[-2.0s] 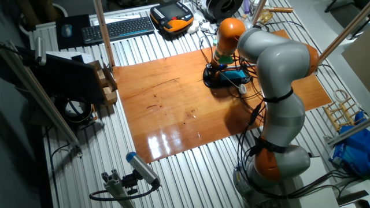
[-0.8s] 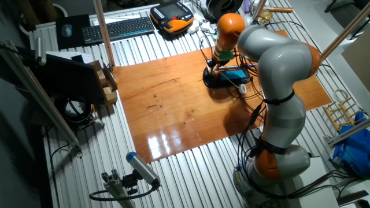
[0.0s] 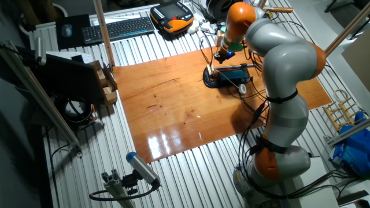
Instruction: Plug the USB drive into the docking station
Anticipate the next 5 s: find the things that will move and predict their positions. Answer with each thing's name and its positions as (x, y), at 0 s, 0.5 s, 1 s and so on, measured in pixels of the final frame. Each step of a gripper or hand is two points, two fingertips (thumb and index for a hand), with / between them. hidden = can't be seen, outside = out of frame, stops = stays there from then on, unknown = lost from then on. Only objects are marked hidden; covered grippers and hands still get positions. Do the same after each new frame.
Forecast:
human hand: outside outside (121, 15)/(126, 16) (128, 19)/(135, 20) (133, 21)/(142, 23) stops
gripper: (218, 63)/(220, 63) (224, 62)/(224, 62) stops

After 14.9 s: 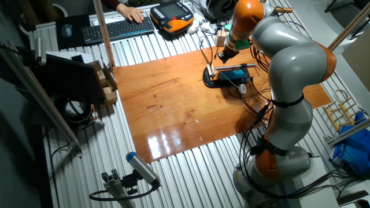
human hand: (131, 21)/(142, 23) (131, 21)/(142, 23) (131, 21)/(142, 23) (131, 20)/(141, 23) (129, 18)/(137, 18) (130, 19)/(139, 21) (131, 20)/(141, 23) (131, 20)/(141, 23) (127, 20)/(136, 23) (121, 22)/(130, 24) (121, 22)/(130, 25)

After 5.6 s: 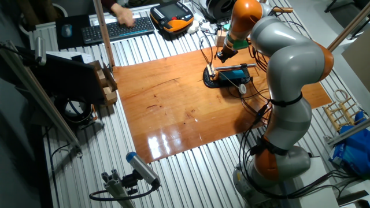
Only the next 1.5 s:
human hand: (121, 23)/(130, 26) (135, 22)/(144, 23) (133, 18)/(141, 18) (131, 16)/(138, 16)

